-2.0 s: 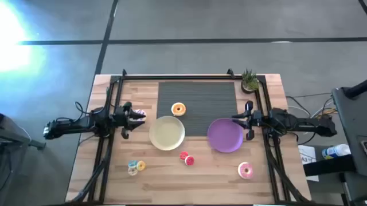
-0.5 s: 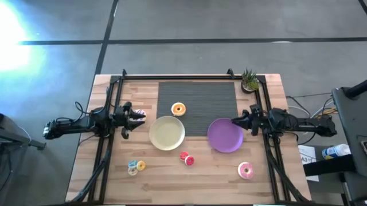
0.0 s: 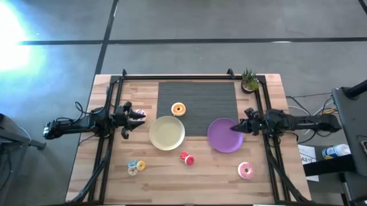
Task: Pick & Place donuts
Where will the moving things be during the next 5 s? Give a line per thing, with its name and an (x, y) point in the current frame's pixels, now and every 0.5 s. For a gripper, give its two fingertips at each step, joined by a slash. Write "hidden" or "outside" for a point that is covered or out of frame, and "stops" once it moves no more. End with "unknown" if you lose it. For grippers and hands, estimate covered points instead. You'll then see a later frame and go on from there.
large pink donut: (245, 171) (245, 171) (245, 171) (243, 164) (236, 145) (230, 126) stops
robot's left gripper: (146, 117)/(145, 122) (146, 117)/(145, 122) (146, 117)/(145, 122) (146, 117)/(145, 122) (146, 117)/(145, 122) (146, 117)/(145, 122) (146, 117)/(145, 122) (140, 111)/(138, 112) (136, 95)/(135, 96) (136, 103)/(139, 103) (131, 107)/(136, 108)
robot's right gripper: (231, 130)/(230, 130) (242, 154)/(245, 148) (248, 169)/(249, 161) (247, 167)/(248, 164) (235, 135)/(235, 134) (231, 127)/(234, 124) (231, 121)/(236, 115) (219, 119)/(225, 115) (213, 123)/(219, 119) (215, 115)/(219, 110) (212, 109)/(216, 104)

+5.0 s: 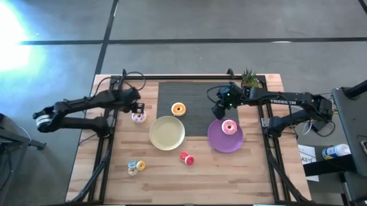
large white donut with purple stripes: (139, 116) (139, 116) (146, 112) (158, 105) (173, 105) (189, 108) (192, 108) (194, 108) (223, 122) (236, 137) (233, 144)
robot's left gripper: (131, 107)/(136, 108) (133, 110)/(139, 113) (135, 112)/(140, 114) (148, 103)/(148, 104) (175, 100)/(175, 100) (191, 103)/(191, 103) (192, 103)/(193, 103) (190, 101)/(192, 104) (182, 103)/(184, 106) (179, 107)/(180, 110) (178, 105)/(180, 109)
robot's right gripper: (212, 109)/(216, 104) (210, 107)/(215, 103) (210, 107)/(214, 103) (209, 109)/(213, 106) (196, 106)/(200, 103) (193, 106)/(198, 105) (194, 106)/(197, 105) (197, 108)/(197, 108) (224, 122)/(224, 122) (236, 136)/(236, 136) (231, 142)/(234, 143)

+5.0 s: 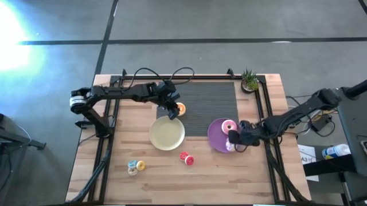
large green donut with orange underside: (178, 109) (178, 109) (178, 109) (178, 109) (179, 110) (180, 110) (180, 109) (189, 110) (192, 111) (192, 111) (194, 113)
robot's left gripper: (178, 105)/(180, 109) (175, 100)/(177, 103) (173, 95)/(175, 98) (175, 103)/(178, 105) (178, 102)/(180, 104) (176, 102)/(179, 106) (179, 104)/(181, 107) (189, 107)/(189, 107) (193, 107)/(193, 107) (192, 109)/(192, 109) (194, 111)/(194, 111)
robot's right gripper: (231, 142)/(234, 143) (237, 141)/(243, 141) (235, 133)/(243, 133) (234, 133)/(242, 132) (234, 133)/(242, 132) (234, 133)/(242, 132) (233, 133)/(241, 133) (221, 125)/(227, 123) (211, 113)/(215, 104) (206, 114)/(208, 104) (200, 117)/(200, 107)

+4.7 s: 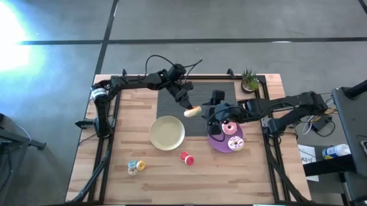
large green donut with orange underside: (193, 112) (195, 114) (197, 116) (204, 124) (217, 138) (219, 141) stops
robot's left gripper: (193, 110)/(193, 110) (194, 113)/(194, 113) (196, 113)/(196, 113) (198, 104)/(199, 105) (190, 103)/(192, 106) (179, 96)/(181, 100) (169, 96)/(172, 101) (145, 119)/(147, 124) (132, 149)/(132, 155) (132, 166)/(131, 172) (132, 165)/(132, 169)
robot's right gripper: (203, 115)/(204, 106) (200, 117)/(200, 108) (199, 119)/(199, 114) (208, 121)/(208, 121) (218, 140)/(218, 140) (220, 140)/(222, 138) (224, 137)/(230, 130) (219, 123)/(224, 114) (218, 123)/(221, 114) (217, 121)/(220, 111) (216, 121)/(220, 111)

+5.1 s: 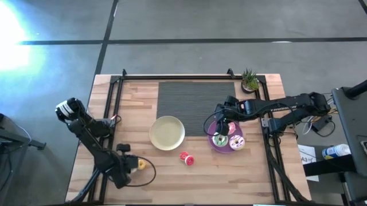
small yellow donut: (141, 165) (141, 166) (141, 166) (141, 166) (141, 166) (141, 166) (141, 166) (141, 165) (147, 153) (156, 133) (157, 131)
robot's left gripper: (133, 165)/(133, 168) (131, 151)/(131, 151) (153, 131)/(153, 131) (160, 130)/(160, 130) (159, 132)/(157, 138) (147, 147)/(147, 153) (141, 161)/(142, 167) (142, 161)/(143, 167) (145, 161)/(145, 161) (161, 126)/(161, 126) (156, 125)/(157, 128)

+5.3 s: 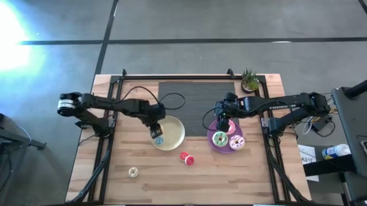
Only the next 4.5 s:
small white donut: (133, 172) (133, 172) (133, 172) (133, 172) (134, 169) (137, 156) (161, 125) (162, 124) stops
robot's left gripper: (159, 125)/(160, 128) (157, 123)/(159, 126) (140, 151)/(140, 155) (135, 168)/(135, 172) (136, 170)/(136, 173) (137, 155)/(137, 155) (161, 122)/(161, 122) (162, 119)/(163, 122) (158, 118)/(160, 122) (155, 116)/(157, 121)
robot's right gripper: (217, 116)/(219, 109) (213, 118)/(216, 110) (213, 118)/(216, 111) (211, 116)/(214, 108) (211, 115)/(214, 108) (212, 115)/(214, 108) (213, 115)/(215, 108) (213, 115)/(215, 108) (204, 129)/(203, 121) (193, 159)/(192, 151)

